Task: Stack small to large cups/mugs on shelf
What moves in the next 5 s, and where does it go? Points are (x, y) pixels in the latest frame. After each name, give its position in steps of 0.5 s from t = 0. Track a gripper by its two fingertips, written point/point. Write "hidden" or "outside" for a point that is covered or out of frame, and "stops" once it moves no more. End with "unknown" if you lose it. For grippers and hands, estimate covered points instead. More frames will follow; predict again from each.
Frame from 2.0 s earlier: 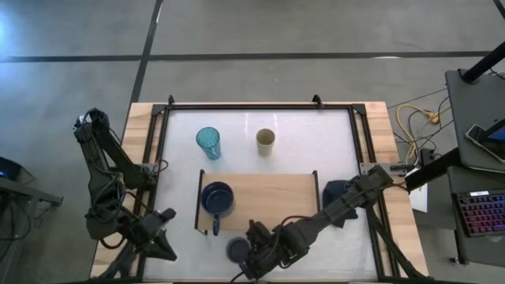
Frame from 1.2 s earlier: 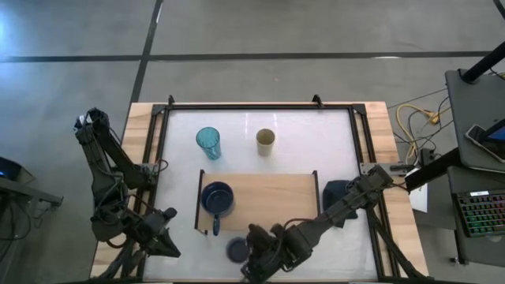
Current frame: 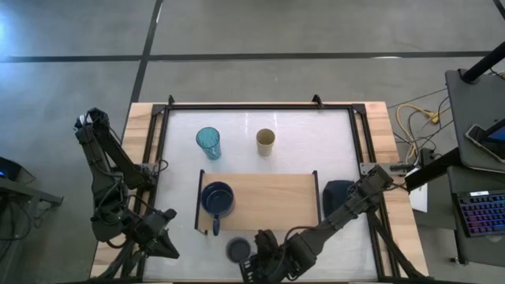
robot's right gripper: (251, 264)/(258, 262) (243, 269)/(249, 266) (245, 265)/(252, 262) (240, 249)/(246, 248) (248, 248)/(255, 247) (249, 249)/(256, 248) (246, 249)/(252, 247) (248, 248)/(251, 248) (249, 248)/(250, 248) stops

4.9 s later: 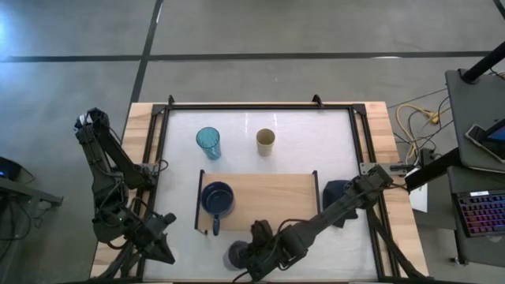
lavender mug: (238, 256) (247, 257) (256, 266) (256, 242) (262, 219) (263, 209) (262, 208) (260, 199) stops
robot's right gripper: (250, 250)/(250, 250) (260, 252)/(260, 252) (269, 260)/(269, 260) (269, 243)/(269, 243) (281, 213)/(281, 213) (276, 201)/(276, 201) (276, 201)/(276, 201) (273, 192)/(273, 192) (273, 190)/(273, 190) (273, 193)/(274, 192) (270, 193)/(272, 192)

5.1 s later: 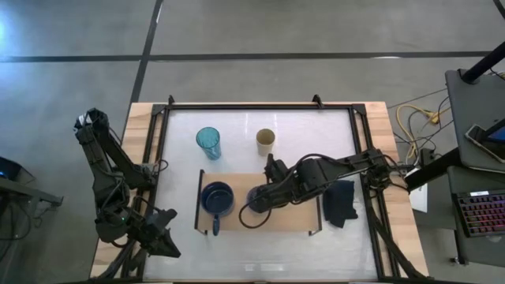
lavender mug: (260, 199) (260, 199) (260, 200) (257, 201) (252, 204) stops
robot's left gripper: (179, 256)/(179, 256) (179, 256)/(179, 256) (179, 256)/(179, 256) (179, 256)/(179, 256) (179, 256)/(179, 256) (179, 256)/(179, 256) (195, 261)/(195, 261) (235, 243)/(235, 243) (236, 240)/(236, 240) (222, 179)/(222, 179) (225, 166)/(225, 166)
robot's right gripper: (269, 193)/(273, 192) (275, 187)/(278, 185) (284, 191)/(284, 191) (276, 199)/(276, 199) (271, 210)/(271, 210) (269, 212)/(269, 212) (279, 201)/(279, 201) (274, 184)/(274, 184) (274, 182)/(274, 182) (272, 179)/(272, 179) (270, 180)/(270, 180)

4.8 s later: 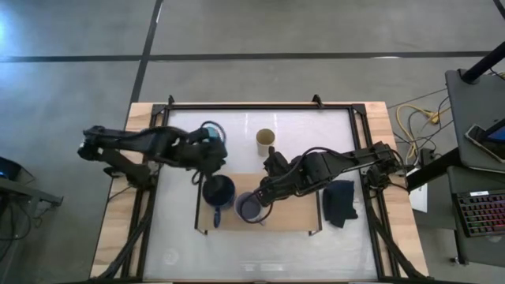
robot's left gripper: (226, 161)/(226, 161) (221, 177)/(221, 177) (216, 175)/(216, 175) (225, 199)/(225, 199) (235, 221)/(235, 221) (238, 219)/(238, 219) (242, 213)/(242, 213) (241, 210)/(241, 210) (237, 205)/(237, 205) (239, 201)/(239, 201) (241, 194)/(241, 194)
robot's right gripper: (270, 180)/(270, 180) (270, 179)/(270, 179) (272, 183)/(272, 183) (271, 175)/(271, 175) (267, 174)/(267, 174) (260, 184)/(260, 184) (266, 192)/(266, 192) (268, 199)/(268, 199) (269, 203)/(269, 203) stops

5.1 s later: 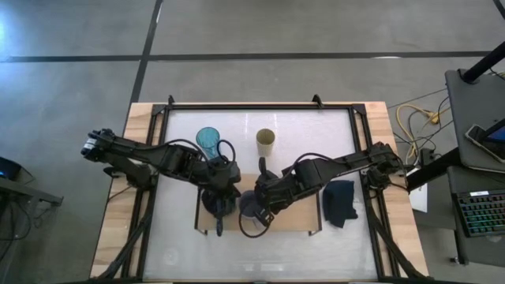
robot's left gripper: (241, 193)/(241, 193) (236, 189)/(236, 189) (239, 191)/(239, 191) (242, 194)/(242, 194) (244, 192)/(244, 192) (247, 189)/(247, 189) (244, 188)/(244, 188) (236, 184)/(236, 184) (240, 183)/(240, 183) (227, 164)/(227, 164) (225, 146)/(225, 146)
robot's right gripper: (267, 206)/(267, 206) (268, 205)/(268, 205) (268, 209)/(268, 209) (263, 219)/(263, 219) (258, 221)/(258, 221) (255, 222)/(255, 222) (256, 222)/(256, 222) (256, 222)/(256, 222) (257, 215)/(257, 215) (270, 191)/(270, 191) (288, 163)/(290, 161)

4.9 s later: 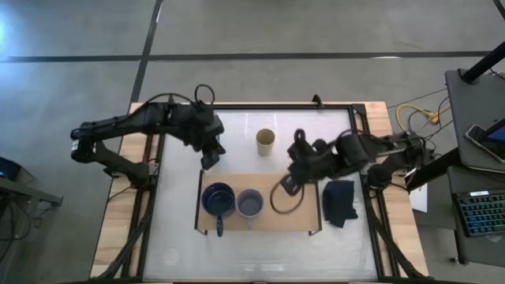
beige cup: (265, 142) (265, 142) (265, 142) (265, 142) (267, 143) (266, 144) (270, 146) (276, 153) (279, 172) (283, 194) (282, 200)
robot's left gripper: (226, 150)/(226, 150) (220, 127)/(220, 127) (217, 128)/(217, 128) (217, 126)/(217, 126) (218, 125)/(218, 125) (219, 124)/(219, 124) (219, 124)/(219, 124) (219, 124)/(219, 124) (219, 124)/(219, 124) (219, 124)/(219, 124) (217, 127)/(217, 127)
robot's right gripper: (289, 169)/(290, 168) (280, 139)/(286, 135) (278, 132)/(285, 130) (274, 137)/(280, 136) (271, 141)/(277, 139) (273, 137)/(274, 137) (278, 134)/(278, 134) (290, 130)/(290, 130) (288, 160)/(288, 160) (291, 180)/(291, 180) (289, 186)/(289, 186)

